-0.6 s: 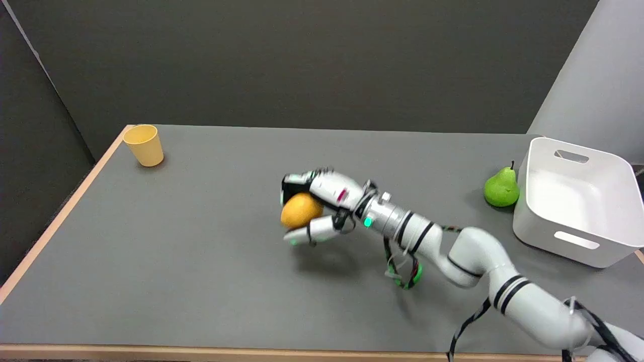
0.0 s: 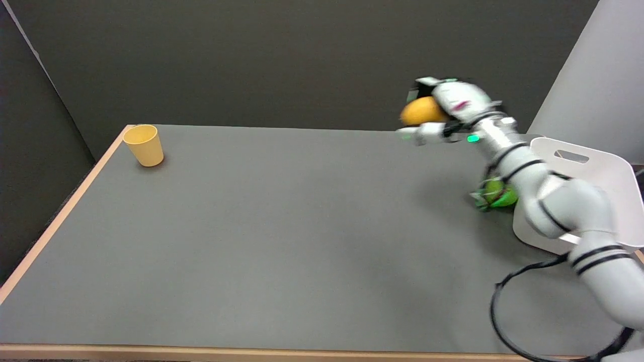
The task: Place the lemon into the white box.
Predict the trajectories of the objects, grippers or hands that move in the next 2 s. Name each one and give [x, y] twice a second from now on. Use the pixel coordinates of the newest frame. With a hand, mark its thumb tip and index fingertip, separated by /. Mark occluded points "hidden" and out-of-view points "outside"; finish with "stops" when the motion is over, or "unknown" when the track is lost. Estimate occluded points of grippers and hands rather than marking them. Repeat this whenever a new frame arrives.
yellow lemon: [424, 113] [551, 129] [564, 174] [546, 193] [540, 185]
white robot hand: [399, 132]/[410, 98] [520, 138]/[550, 114] [534, 167]/[569, 144] [523, 157]/[560, 129] [520, 137]/[550, 109]

